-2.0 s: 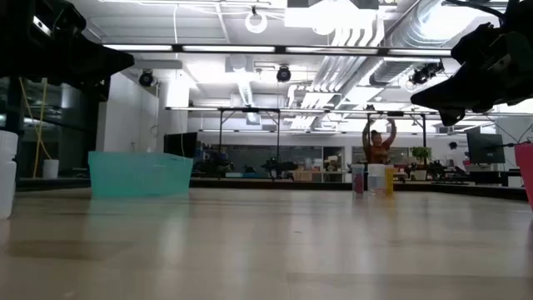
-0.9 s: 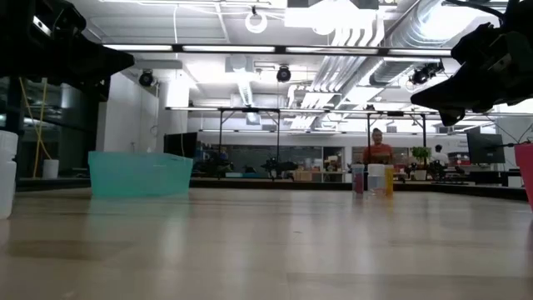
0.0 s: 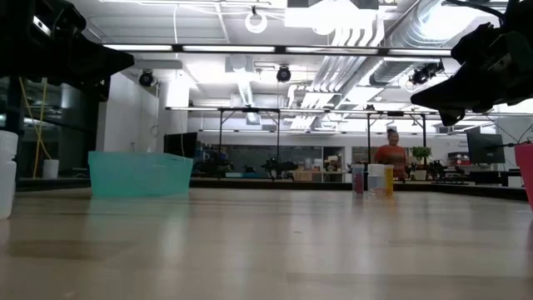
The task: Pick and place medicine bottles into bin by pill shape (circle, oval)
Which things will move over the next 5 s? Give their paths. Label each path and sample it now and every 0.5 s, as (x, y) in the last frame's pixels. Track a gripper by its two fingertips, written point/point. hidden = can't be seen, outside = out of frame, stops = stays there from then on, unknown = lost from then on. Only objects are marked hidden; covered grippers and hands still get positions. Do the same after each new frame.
robot's left gripper: (134, 60)/(134, 60) (134, 61)/(134, 60) (134, 61)/(134, 60) (134, 61)/(134, 60) (134, 61)/(134, 60) (134, 61)/(134, 60) (134, 61)/(134, 60) (134, 61)/(134, 60) (136, 27)/(135, 26) (162, 41)/(151, 24) (101, 73)/(60, 54)
robot's right gripper: (411, 102)/(411, 102) (411, 102)/(411, 102) (411, 102)/(411, 102) (411, 102)/(411, 102) (411, 102)/(411, 102) (411, 102)/(411, 102) (411, 102)/(411, 102) (411, 102)/(411, 102) (409, 87)/(409, 87) (406, 74)/(406, 74) (404, 78)/(404, 78)

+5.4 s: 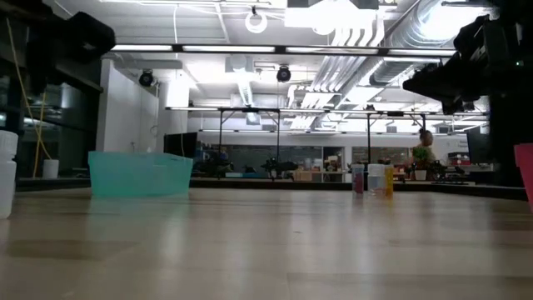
robot's left gripper: (48, 97)/outside (29, 123)/outside (74, 120)/(36, 107) (34, 128)/(20, 111) (9, 134)/outside outside outside outside outside (138, 67)/(135, 62) (205, 24)/(205, 17)
robot's right gripper: (403, 87)/(403, 87) (403, 90)/(403, 90) (403, 94)/(403, 94) (404, 99)/(404, 99) (404, 105)/(404, 105) (404, 106)/(404, 106) (404, 106)/(404, 106) (405, 106)/(405, 106) (404, 106)/(404, 106) (404, 106)/(404, 106) (402, 87)/(402, 87)

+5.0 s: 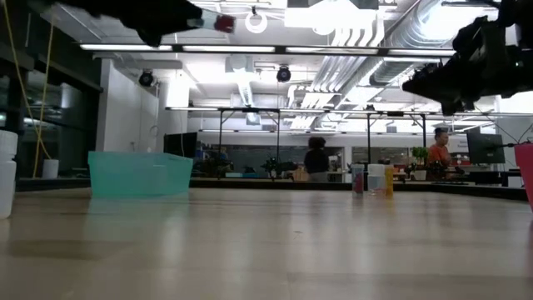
clear vial with red pills: (212, 21) (218, 42) (191, 89) (168, 129) (161, 153) hidden hidden hidden hidden hidden hidden
robot's left gripper: (205, 24)/(205, 17) (205, 45)/(204, 39) (181, 81)/(185, 80) (154, 137)/(158, 137) (152, 159)/(154, 160) (152, 159)/(155, 160) (195, 84)/(201, 80) (208, 10)/outside (214, 9)/outside (219, 17)/(217, 3) (219, 17)/(217, 3)
robot's right gripper: (402, 87)/(402, 87) (404, 78)/(404, 78) (403, 80)/(403, 80) (403, 81)/(403, 81) (403, 82)/(403, 82) (403, 82)/(403, 82) (402, 72)/(402, 72) (386, 73)/(390, 80) (362, 129)/(370, 131) (352, 160)/(359, 161) (356, 173)/(363, 173)

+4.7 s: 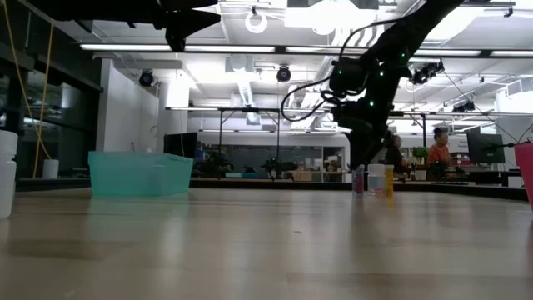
clear vial with red pills: (357, 179) (357, 179) (343, 160) (329, 141) (311, 117) (281, 74) (278, 62) (277, 54) (276, 46) (273, 44) (265, 48)
robot's left gripper: (219, 17)/(217, 3) (219, 17)/(217, 3) (219, 18)/(217, 4) (219, 18)/(217, 4) (224, 47)/(225, 36) (251, 78)/(253, 70) (266, 61)/(268, 52) (268, 60)/(268, 50) (269, 55)/(269, 45) (269, 53)/(269, 47) (261, 56)/(262, 51)
robot's right gripper: (354, 169)/(361, 169) (352, 171)/(359, 170) (354, 170)/(360, 170) (354, 162)/(358, 162) (308, 104)/(310, 109) (288, 62)/(288, 69) (284, 50)/(284, 57) (282, 37)/(281, 45) (281, 29)/(280, 37) (280, 29)/(280, 37) (289, 17)/(289, 28)

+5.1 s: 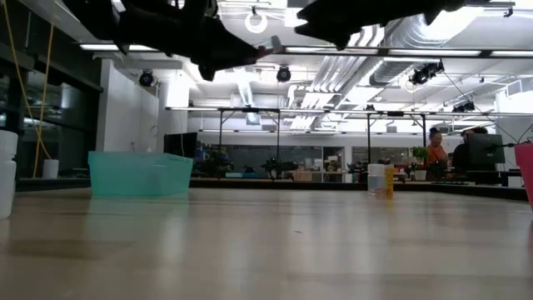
clear vial with red pills: (263, 49) (200, 90) (152, 141) (138, 153) hidden hidden hidden hidden hidden hidden hidden
robot's left gripper: (254, 58)/(255, 53) (187, 94)/(189, 91) (139, 142)/(144, 142) (126, 152)/(133, 152) (126, 167)/(136, 167) (163, 116)/(176, 113) (191, 82)/(200, 76) (204, 61)/(211, 52) (236, 37)/(240, 23) (247, 50)/(250, 38) (248, 46)/(251, 34)
robot's right gripper: (297, 19)/(298, 31) (337, 61)/(338, 67) (346, 85)/(349, 93) (345, 80)/(350, 91) (344, 83)/(351, 95) (342, 77)/(348, 88) (335, 57)/(341, 68) (332, 39)/(337, 52) (333, 33)/(335, 47) (339, 58)/(349, 69) (367, 118)/(384, 123)

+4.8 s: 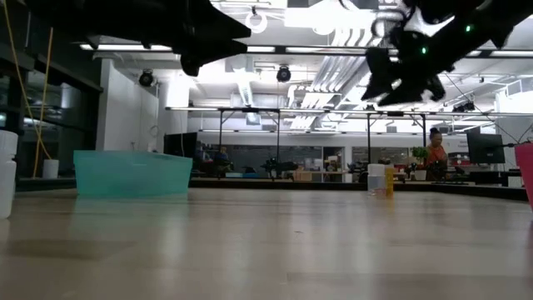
clear bottle with white cap: (376, 179) (376, 179) (376, 179) (375, 179) (368, 178) (367, 178) (364, 178) (361, 178) (361, 178) (340, 161) (288, 103)
robot's left gripper: (247, 47)/(251, 35) (248, 44)/(250, 30) (246, 33)/(247, 17) (246, 33)/(247, 17) (246, 33)/(247, 17) (246, 33)/(247, 17) (246, 33)/(247, 17) (246, 33)/(247, 17) (246, 33)/(247, 17) (235, 60)/(239, 50) (219, 93)/(223, 87)
robot's right gripper: (363, 100)/(379, 105) (357, 139)/(375, 141) (359, 160)/(377, 159) (360, 164)/(378, 163) (351, 162)/(368, 162) (357, 165)/(374, 164) (358, 166)/(372, 166) (351, 168)/(364, 166) (353, 169)/(365, 168) (333, 146)/(340, 145) (273, 70)/(277, 75)

